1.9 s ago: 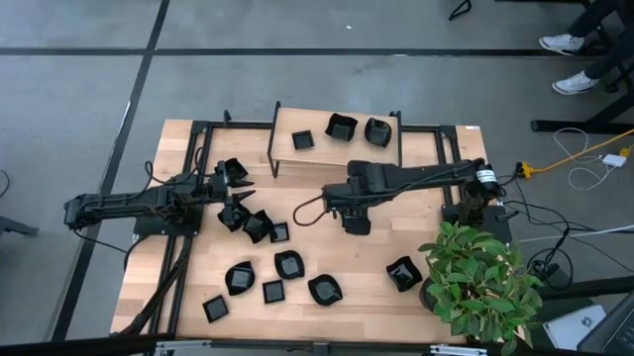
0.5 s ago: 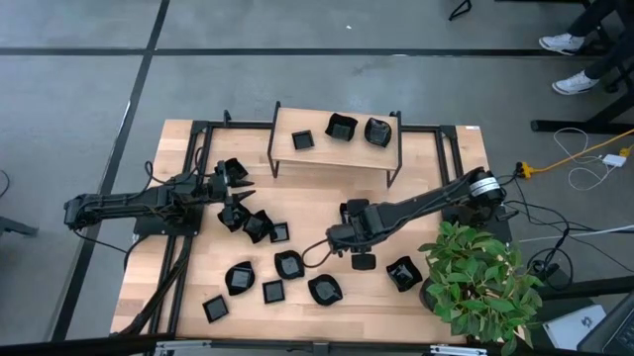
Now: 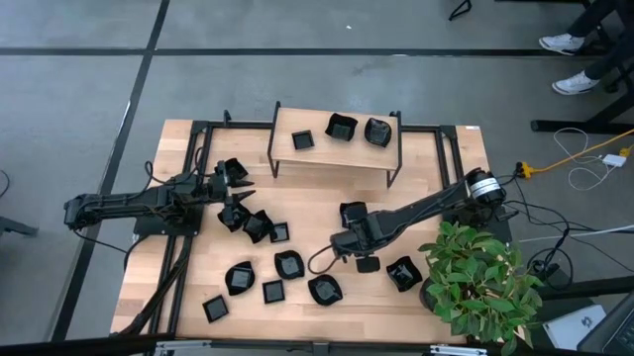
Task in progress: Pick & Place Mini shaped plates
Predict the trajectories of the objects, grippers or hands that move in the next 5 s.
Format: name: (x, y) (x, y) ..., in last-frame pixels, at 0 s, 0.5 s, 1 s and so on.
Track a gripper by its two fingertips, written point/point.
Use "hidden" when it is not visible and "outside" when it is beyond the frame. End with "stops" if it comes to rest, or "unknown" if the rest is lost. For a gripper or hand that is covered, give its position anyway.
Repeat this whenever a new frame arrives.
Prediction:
black wavy square plate: (354, 215) (354, 215) (354, 215) (354, 215) (354, 214) (350, 209) (347, 204) hidden hidden hidden hidden
robot's right gripper: (354, 245)/(351, 234) (353, 237)/(351, 227) (351, 235)/(349, 225) (351, 230)/(351, 229) (351, 230)/(351, 230) (348, 226)/(348, 226) (347, 217)/(347, 217) (338, 184)/(338, 184) (337, 148)/(337, 148) (340, 129)/(340, 129) (340, 128)/(340, 128)

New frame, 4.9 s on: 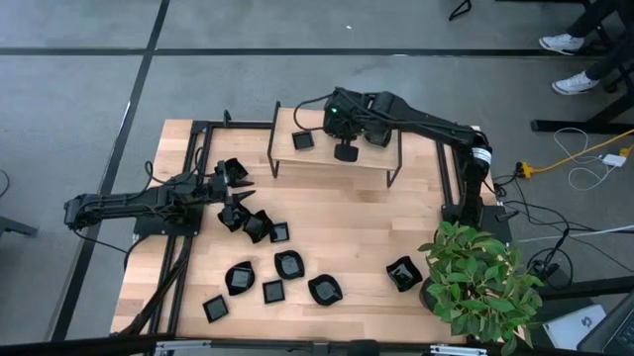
robot's right gripper: (340, 128)/(340, 128) (340, 127)/(340, 126) (339, 129)/(340, 124) (337, 132)/(338, 127) (337, 144)/(337, 139) (330, 165)/(330, 162) (329, 190)/(329, 190) (342, 215)/(342, 215) (361, 244)/(361, 244) (381, 255)/(381, 254) (393, 270)/(392, 269)

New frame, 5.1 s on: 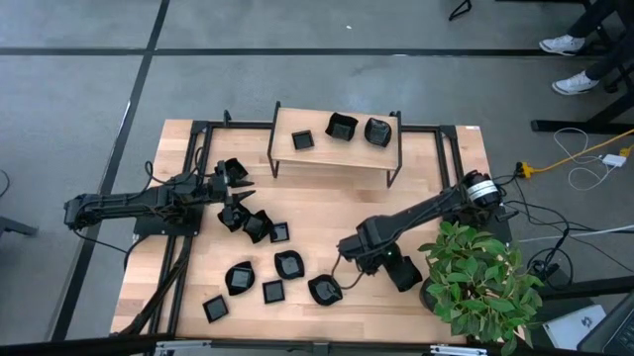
black wavy square plate: (404, 274) (404, 274) (404, 274) (404, 274) (404, 274) (404, 274) (403, 275) (394, 271) (380, 259) (363, 244) (347, 217)
robot's right gripper: (393, 269)/(391, 267) (393, 265)/(391, 262) (393, 265)/(390, 262) (393, 265)/(391, 262) (394, 266)/(391, 263) (393, 267)/(391, 264) (390, 266)/(390, 266) (385, 261)/(385, 260) (371, 255)/(371, 255) (354, 232)/(354, 232) (340, 202)/(340, 202)

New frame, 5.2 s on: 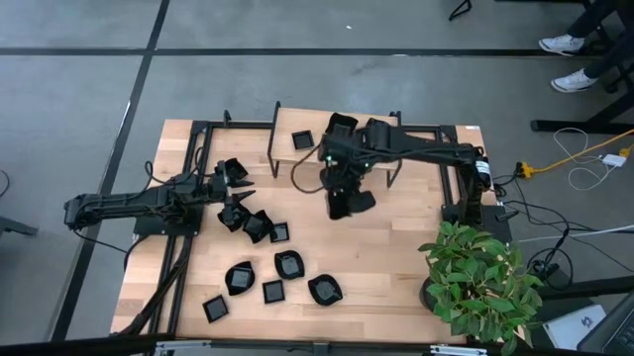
black wavy square plate: (342, 205) (331, 160) (341, 124) (347, 113) (346, 117) (343, 122) (343, 124) (343, 126) (343, 126) hidden hidden
robot's right gripper: (336, 189)/(336, 188) (329, 146)/(329, 145) (345, 107)/(345, 107) (349, 102)/(349, 102) (346, 108)/(346, 108) (348, 107)/(348, 106) (348, 109)/(348, 105) (346, 115)/(346, 111) (345, 132)/(345, 130) (341, 148)/(341, 148) (334, 171)/(334, 171)

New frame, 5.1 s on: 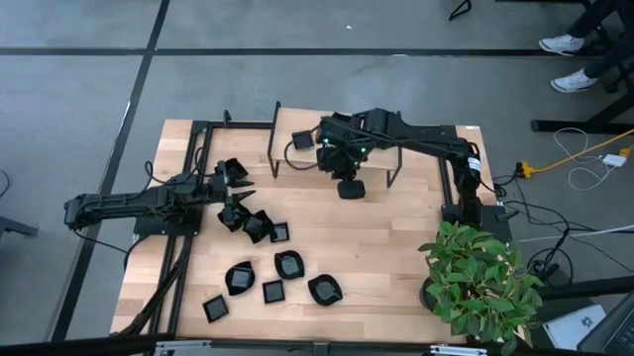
robot's right gripper: (333, 175)/(333, 175) (331, 196)/(331, 196) (336, 227)/(336, 227) (330, 242)/(330, 241) (332, 255)/(332, 255) (336, 267)/(336, 266) (333, 269)/(333, 267) (335, 276)/(334, 275) (330, 291)/(326, 280) (322, 281)/(321, 270) (324, 280)/(322, 271)

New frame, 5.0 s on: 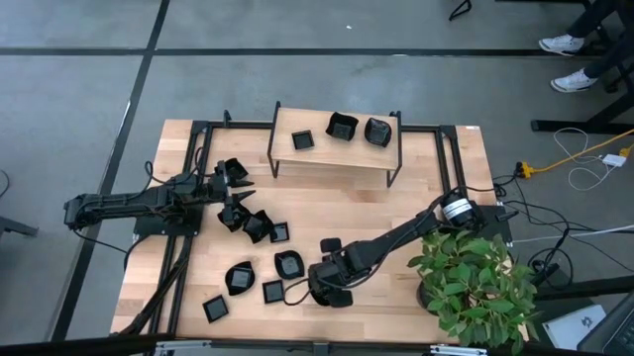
black rounded plate: (325, 290) (326, 290) (332, 289) (331, 282) (324, 272) (325, 269) (328, 257) (336, 230) (344, 203) (352, 168) (360, 120)
robot's right gripper: (324, 280)/(322, 271) (324, 278)/(324, 277) (330, 276)/(330, 276) (327, 268)/(327, 268) (322, 257)/(322, 257) (317, 255)/(317, 255) (326, 248)/(326, 248) (335, 227)/(335, 227) (350, 198)/(350, 197) (353, 151)/(353, 151) (369, 107)/(369, 107)

